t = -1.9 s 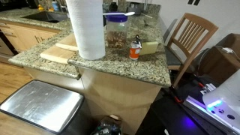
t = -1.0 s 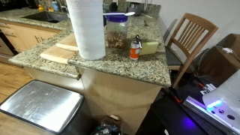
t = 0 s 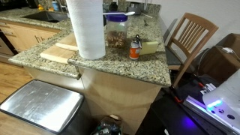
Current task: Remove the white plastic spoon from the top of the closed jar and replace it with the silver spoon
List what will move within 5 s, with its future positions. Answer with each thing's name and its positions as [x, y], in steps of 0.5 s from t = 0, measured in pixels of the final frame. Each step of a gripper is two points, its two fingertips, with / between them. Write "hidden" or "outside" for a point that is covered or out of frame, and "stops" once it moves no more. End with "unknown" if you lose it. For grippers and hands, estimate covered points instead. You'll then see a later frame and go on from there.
white plastic spoon: [121, 14] [121, 14] [121, 14] [121, 14] [121, 14] [122, 14] hidden hidden hidden [155, 7] [157, 12]
gripper: outside outside [124, 6]/[129, 11] [121, 13]/[125, 17] [122, 14]/[124, 16] [123, 13]/[123, 13] outside outside [153, 1]/[152, 1] [156, 5]/[155, 5] [157, 13]/[157, 13]

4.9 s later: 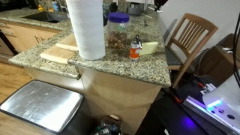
white plastic spoon: [156, 11] [158, 16] [157, 19] [156, 23] [154, 24] stops
gripper: [157, 11]/[156, 11] [159, 17]/[158, 17] [158, 20]/[157, 20] [157, 23]/[156, 23] [154, 25]/[153, 25] [155, 25]/[154, 25] [157, 16]/[151, 15] [159, 10]/[150, 9] [153, 16]/[144, 14] [150, 21]/[142, 19] [148, 23]/[142, 22]

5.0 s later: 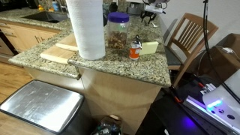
silver spoon: [146, 23] [146, 23] [145, 19] [144, 5] hidden hidden hidden hidden hidden hidden [127, 3]
gripper: [148, 23]/[142, 22] [147, 23]/[145, 23] [146, 22]/[145, 22] [143, 4]/[143, 4] outside outside outside outside outside outside [123, 4]/[123, 4]

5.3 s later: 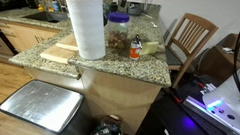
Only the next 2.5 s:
silver spoon: [122, 6] [120, 9] [119, 13] [118, 14] stops
gripper: [123, 7]/[123, 7] [122, 12]/[122, 12] [120, 16]/[120, 15] [119, 15]/[119, 15] [116, 12]/[116, 11] outside

